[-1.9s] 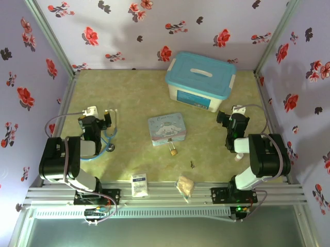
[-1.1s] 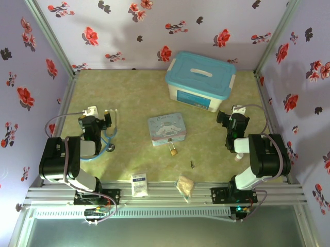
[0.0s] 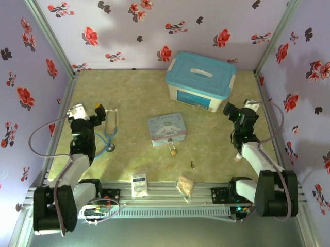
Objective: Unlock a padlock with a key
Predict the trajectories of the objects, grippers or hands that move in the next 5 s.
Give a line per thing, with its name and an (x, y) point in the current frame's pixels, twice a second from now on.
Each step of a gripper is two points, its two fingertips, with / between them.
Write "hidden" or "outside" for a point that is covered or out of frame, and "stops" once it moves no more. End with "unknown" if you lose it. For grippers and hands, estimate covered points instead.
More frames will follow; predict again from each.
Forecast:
robot's left gripper: (78, 109)/(96, 103) (112, 116)/(126, 111) (141, 134)/(154, 132) (156, 145)/(169, 146) (158, 144)/(170, 145) (159, 144)/(172, 144) (160, 144)/(172, 144) (162, 144)/(173, 144) (167, 146)/(177, 145) (175, 146)/(182, 145) (178, 148)/(181, 147)
robot's right gripper: (232, 104)/(249, 111) (207, 120)/(222, 126) (191, 152)/(205, 152) (188, 165)/(197, 164) (192, 166)/(196, 165) (191, 166)/(196, 165) (192, 167)/(195, 166) (193, 166)/(193, 166) (185, 159)/(185, 159) (180, 160)/(180, 160) (179, 158)/(179, 158)

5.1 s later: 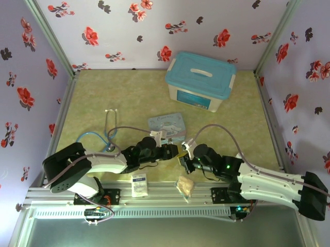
small metal key: hidden hidden (172, 146) (167, 137) (164, 136) (163, 135) (163, 136) (181, 137) (189, 149) (188, 152) (186, 154)
robot's left gripper: (178, 148)/(181, 148) (180, 148)/(180, 148) (171, 138)/(171, 138) (162, 130)/(162, 130) (162, 128)/(162, 128) (162, 128)/(162, 128) (160, 129)/(162, 129) (158, 144)/(167, 142) (167, 149)/(177, 148) (173, 146)/(178, 146) (176, 148)/(177, 148)
robot's right gripper: (179, 157)/(179, 157) (179, 155)/(179, 155) (176, 143)/(186, 139) (170, 136)/(172, 134) (165, 138)/(165, 136) (164, 137)/(164, 136) (165, 137)/(165, 137) (183, 140)/(183, 140) (191, 152)/(192, 152) (194, 153)/(194, 153) (191, 157)/(191, 157)

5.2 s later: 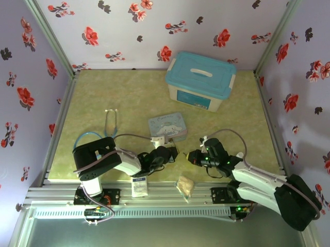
small light-blue cartoon tin box: (168, 128) (167, 128) (166, 127) (166, 126) (165, 125) (164, 123) (163, 122) (162, 121) (165, 124) (169, 126) (168, 127)
brass padlock: (175, 148) (174, 147) (174, 145) (173, 143) (173, 142) (172, 140) (171, 139) (171, 138) (174, 141) (174, 144) (172, 146)
small metal key: (185, 155) (182, 154) (180, 153) (180, 151) (180, 149) (179, 147) (177, 145) (176, 144) (178, 147) (179, 151) (177, 152)
robot's left gripper: (176, 148)/(177, 148) (174, 147)/(175, 146) (174, 145)/(174, 144) (174, 144)/(174, 144) (174, 143)/(175, 142) (174, 142)/(174, 141) (172, 140)/(173, 140) (172, 138)/(172, 137) (174, 140)/(174, 139) (176, 145)/(176, 145) (175, 145)/(175, 145)
robot's right gripper: (188, 157)/(188, 157) (182, 158)/(182, 158) (182, 154)/(182, 154) (182, 152)/(182, 152) (182, 150)/(182, 150) (179, 148)/(179, 148) (176, 146)/(176, 146) (176, 143)/(176, 143) (178, 143)/(181, 146) (180, 151)/(186, 149) (176, 155)/(179, 152)

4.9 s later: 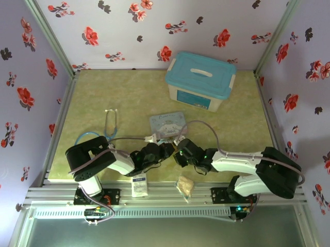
small light-blue cartoon tin box: (169, 127) (168, 127) (167, 126) (165, 126) (162, 125) stops
brass padlock: (173, 146) (171, 145) (170, 145) (166, 145) (161, 145) (160, 145) hidden hidden hidden hidden hidden
small metal key: (177, 152) hidden (173, 154) (170, 153) (163, 153) (161, 153) hidden hidden hidden hidden hidden
robot's left gripper: (174, 145)/(175, 145) (174, 145)/(174, 145) (171, 146)/(171, 146) (167, 146)/(167, 145) (161, 145)/(163, 145) (158, 146)/(162, 146) (159, 147)/(164, 148) (160, 146)/(162, 146) (157, 145)/(159, 146) (156, 148)/(160, 149) (155, 148)/(160, 149)
robot's right gripper: (176, 156)/(180, 153) (176, 153)/(176, 152) (171, 155)/(172, 155) (170, 153)/(176, 150) (176, 145)/(184, 143) (178, 145)/(186, 143) (178, 146)/(186, 144) stops

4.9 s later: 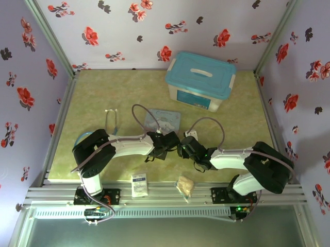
small light-blue cartoon tin box: (162, 125) (162, 125) (162, 125) (162, 125) (162, 125) (162, 125) (163, 125) (164, 124) (166, 122) (167, 120) (167, 119)
brass padlock: hidden hidden hidden hidden (160, 144) (160, 144) (162, 144) (164, 144) (164, 142) (164, 139) (164, 137)
small metal key: hidden hidden hidden hidden hidden hidden hidden hidden (164, 152) (162, 148) (160, 144)
robot's left gripper: (155, 148)/(160, 149) (154, 149)/(159, 151) (161, 152)/(166, 155) (153, 138)/(165, 139) (142, 138)/(156, 137) (139, 136)/(152, 134) (138, 125)/(151, 123) (142, 116)/(154, 115) (144, 120)/(154, 120) (145, 118)/(156, 117) (150, 115)/(158, 115)
robot's right gripper: (180, 147)/(189, 145) (180, 147)/(189, 145) (181, 146)/(189, 145) (174, 148)/(182, 146) (158, 145)/(167, 144) (161, 147)/(168, 146) (163, 147)/(168, 147) (165, 147)/(169, 147) (166, 144)/(169, 146) (164, 141)/(167, 143) (161, 138)/(163, 140)

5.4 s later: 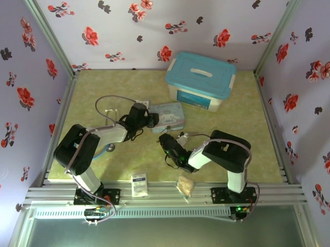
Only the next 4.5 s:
brass padlock: (163, 135) (165, 135) (167, 134) (169, 133) (169, 132) (169, 132) (169, 132) hidden hidden (183, 129)
small metal key: (158, 142) (160, 140) (162, 139) (164, 137) (165, 136) (165, 136) (165, 136) hidden hidden (178, 131)
robot's left gripper: (149, 114)/(157, 115) (149, 114)/(156, 115) (149, 114)/(156, 114) (149, 114)/(156, 114) (148, 113)/(157, 114) (144, 110)/(157, 109) (146, 110)/(159, 109) (148, 109)/(160, 108) stops
robot's right gripper: (162, 136)/(164, 138) (165, 135)/(166, 138) (168, 134)/(169, 137) (176, 132)/(178, 135) (182, 130)/(185, 133) (178, 133)/(189, 132) (167, 140)/(176, 136) (168, 134)/(174, 132) (178, 131)/(183, 130) (183, 129)/(193, 129)

